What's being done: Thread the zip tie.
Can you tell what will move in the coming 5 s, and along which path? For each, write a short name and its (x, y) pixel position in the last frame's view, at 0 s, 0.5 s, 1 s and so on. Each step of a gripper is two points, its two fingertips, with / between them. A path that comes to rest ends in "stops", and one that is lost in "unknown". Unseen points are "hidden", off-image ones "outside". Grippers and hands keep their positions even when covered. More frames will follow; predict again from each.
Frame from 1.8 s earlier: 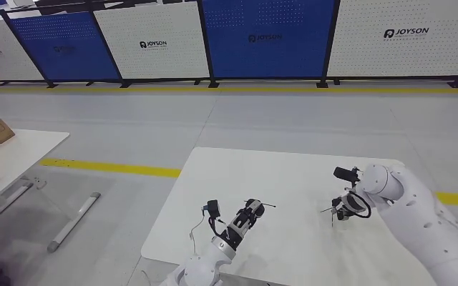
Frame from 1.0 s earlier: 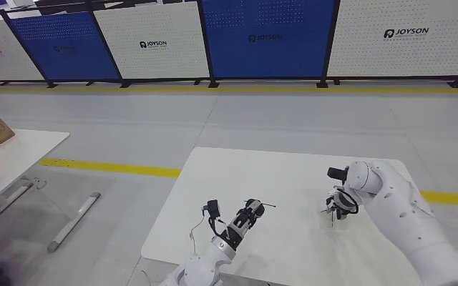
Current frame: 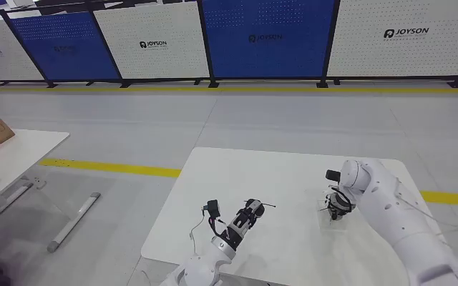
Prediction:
black zip tie: (260, 204) (260, 204) (260, 204) (260, 204) (260, 204) (259, 203) (266, 209) (270, 211) (273, 213) (276, 214) (276, 214)
black zip tie: (332, 214) (333, 211) (339, 208) (342, 208) (343, 204) (343, 201) (340, 202) (334, 202) (328, 202) (322, 202) (322, 203)
robot's left gripper: (259, 199)/(259, 199) (259, 199)/(259, 199) (259, 199)/(259, 199) (259, 199)/(259, 199) (259, 199)/(259, 199) (258, 198)/(258, 198) (268, 206)/(268, 206) (267, 204)/(267, 204) (274, 209)/(274, 209) stops
robot's right gripper: (330, 215)/(331, 215) (328, 210)/(329, 210) (336, 212)/(336, 212) (339, 210)/(340, 210) (338, 202)/(338, 203) (339, 203)/(339, 203) (333, 202)/(333, 202) (320, 202)/(320, 202) (316, 201)/(316, 201) stops

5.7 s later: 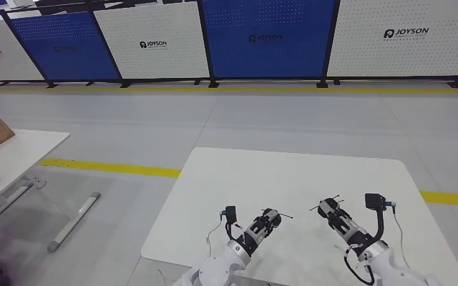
black zip tie: (324, 203) (326, 208) (323, 209) (318, 210) (313, 211) stops
robot's right gripper: (319, 201)/(319, 201) (321, 208)/(321, 208) (321, 208)/(321, 208) (311, 209)/(311, 209) (305, 208)/(305, 208) stops

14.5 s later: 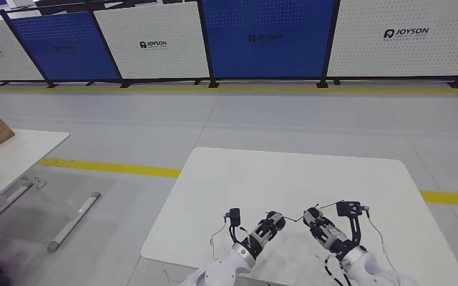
black zip tie: (307, 212) (307, 212) (307, 212) (309, 212) (308, 212) (307, 212) (305, 212) (305, 212) (307, 211) (312, 214) (317, 217)
robot's right gripper: (303, 211)/(303, 211) (303, 211)/(304, 211) (303, 211)/(303, 211) (305, 212)/(305, 212) (303, 211)/(304, 211) (302, 212)/(303, 212) (301, 211)/(301, 211) (300, 211)/(300, 211) (301, 210)/(301, 210) (301, 210)/(301, 210) (316, 216)/(316, 216)

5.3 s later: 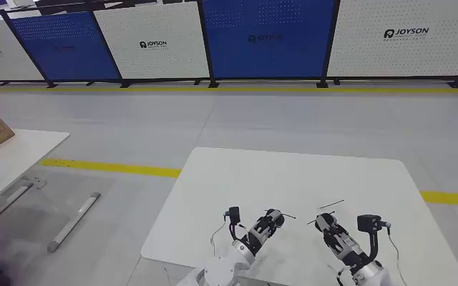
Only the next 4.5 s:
black zip tie: (321, 218) (322, 222) (324, 226) (325, 226) (326, 224) (325, 224) (322, 224) (316, 220) stops
robot's left gripper: (280, 209)/(280, 209) (283, 210)/(283, 210) (283, 219)/(283, 219) (281, 214)/(281, 214) stops
robot's right gripper: (316, 216)/(316, 216) (316, 216)/(316, 216) (321, 225)/(321, 225) (321, 221)/(321, 221) (320, 221)/(320, 221) (323, 219)/(323, 219) (316, 220)/(316, 220) (314, 214)/(314, 214) (314, 215)/(314, 215) (309, 215)/(309, 216)

